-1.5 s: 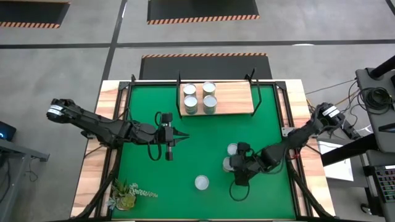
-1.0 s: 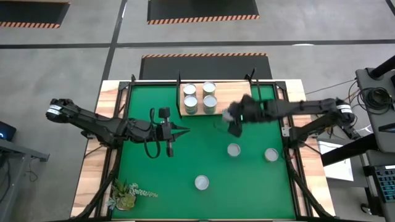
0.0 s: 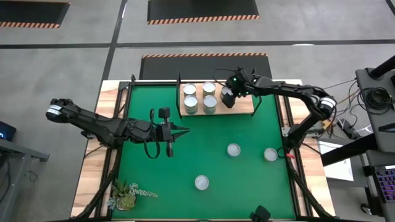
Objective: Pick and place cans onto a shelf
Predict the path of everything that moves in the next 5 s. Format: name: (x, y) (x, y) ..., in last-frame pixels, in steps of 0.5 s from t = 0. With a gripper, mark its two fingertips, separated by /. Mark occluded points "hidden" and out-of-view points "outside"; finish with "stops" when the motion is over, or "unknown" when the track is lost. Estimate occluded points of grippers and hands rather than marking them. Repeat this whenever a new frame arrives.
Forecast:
short silver can: (202, 183) (202, 183) (202, 183) (202, 183) (202, 183) (201, 183) (200, 183) (199, 183) (211, 164) (224, 141) (233, 120)
robot's left gripper: (189, 129)/(189, 130) (189, 129)/(189, 130) (189, 129)/(190, 130) (189, 130)/(189, 130) (189, 130)/(189, 130) (189, 130)/(189, 130) (190, 128)/(190, 129) (190, 128)/(190, 129) (190, 131)/(190, 132) (186, 141)/(186, 141) (186, 138)/(186, 139)
robot's right gripper: (223, 94)/(229, 87) (222, 95)/(229, 86) (221, 92)/(227, 83) (218, 138)/(219, 125) (214, 176)/(212, 163) (208, 190)/(206, 176) (201, 192)/(199, 178) (200, 190)/(198, 179) (213, 174)/(211, 162) (232, 140)/(231, 128) (233, 119)/(235, 108)

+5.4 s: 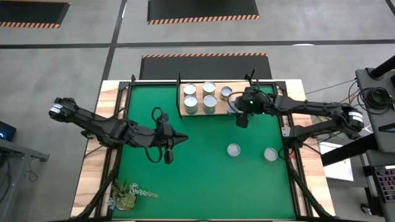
short silver can: (233, 108) (228, 105) (228, 105) (228, 106) (228, 107) (227, 106) (227, 105) (227, 102) (227, 103) stops
robot's right gripper: (231, 111)/(233, 101) (225, 108)/(228, 99) (225, 110)/(229, 98) (230, 108)/(233, 97) (233, 111)/(234, 109) (232, 105)/(232, 105) (229, 111)/(229, 111) (231, 105)/(231, 105) (225, 87)/(225, 87) (224, 87)/(224, 87) (224, 92)/(224, 92)

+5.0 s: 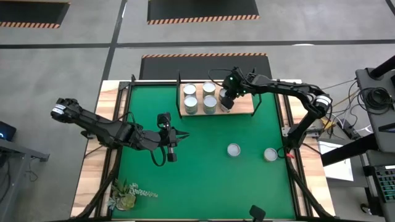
short silver can: (233, 150) (233, 150) (233, 150) (233, 150) (233, 150) (233, 149) (233, 135) (239, 109) (242, 97) stops
robot's right gripper: (224, 92)/(224, 92) (225, 90)/(225, 90) (228, 125)/(228, 125) (234, 149)/(235, 146) (234, 159)/(236, 147) (230, 159)/(233, 148) (232, 147)/(235, 137) (234, 108)/(239, 99) (239, 99)/(244, 90) stops

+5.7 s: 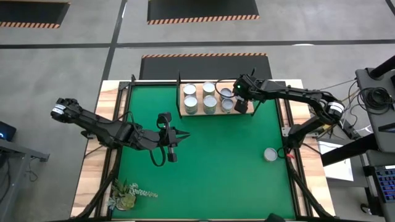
short silver can: (270, 155) (270, 155) (270, 155) (270, 155) (270, 155) (270, 155) (270, 155) (266, 154) (251, 145) (239, 125) (241, 111)
robot's right gripper: (237, 99)/(242, 90) (237, 100)/(243, 89) (234, 101)/(237, 94) (239, 143)/(241, 139) (262, 155)/(270, 147) (264, 160)/(272, 150) (265, 161)/(274, 151) (262, 162)/(268, 154) (244, 151)/(250, 143) (236, 130)/(238, 120) (240, 117)/(242, 107)

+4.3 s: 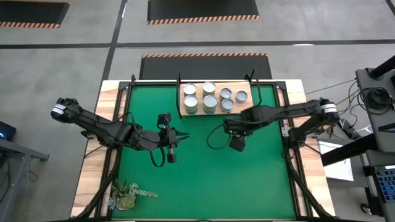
short silver can: (238, 134) (240, 114) (242, 108) stops
robot's left gripper: (189, 135)/(189, 135) (189, 135)/(189, 135) (189, 135)/(189, 135) (189, 135)/(189, 135) (189, 135)/(189, 135) (189, 135)/(189, 135) (188, 137)/(188, 137) (179, 148)/(179, 148) (161, 140)/(161, 141) (150, 135)/(150, 135) (149, 136)/(149, 136)
robot's right gripper: (235, 139)/(239, 129) (240, 121)/(241, 111) (240, 115)/(241, 105) (240, 111)/(241, 101) (239, 111)/(241, 101) (238, 112)/(240, 100) (237, 109)/(241, 98) (226, 125)/(227, 115) (235, 132)/(235, 121) (240, 133)/(240, 124) (245, 133)/(245, 127)

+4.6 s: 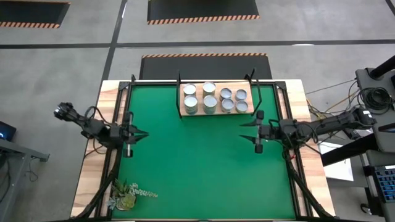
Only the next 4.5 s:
robot's right gripper: (241, 133)/(241, 125) (245, 132)/(246, 127) (253, 125)/(253, 123) (259, 122)/(260, 120) stops

